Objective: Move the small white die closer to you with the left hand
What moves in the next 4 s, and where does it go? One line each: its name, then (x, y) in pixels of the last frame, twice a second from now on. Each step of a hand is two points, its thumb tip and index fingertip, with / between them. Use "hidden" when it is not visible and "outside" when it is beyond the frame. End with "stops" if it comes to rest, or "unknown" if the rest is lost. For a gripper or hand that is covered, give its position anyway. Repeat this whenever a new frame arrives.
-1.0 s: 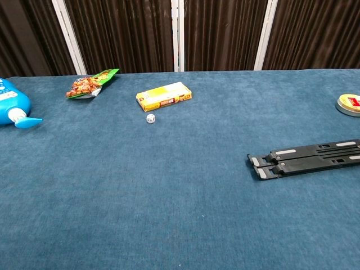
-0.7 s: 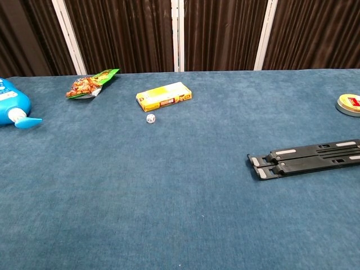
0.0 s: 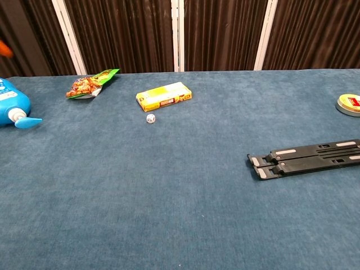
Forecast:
small white die: (151, 119) (151, 119) (151, 119) (151, 119) (151, 119) (150, 118) (163, 105) (145, 132) (150, 165)
left robot hand: (0, 79)/(12, 55) (95, 95)/(105, 78) (142, 110)/(149, 100) (146, 118)/(154, 108) (148, 124)/(155, 115) (147, 122)/(153, 115) (160, 106)/(167, 99) (131, 105)/(149, 88) (85, 104)/(111, 69)

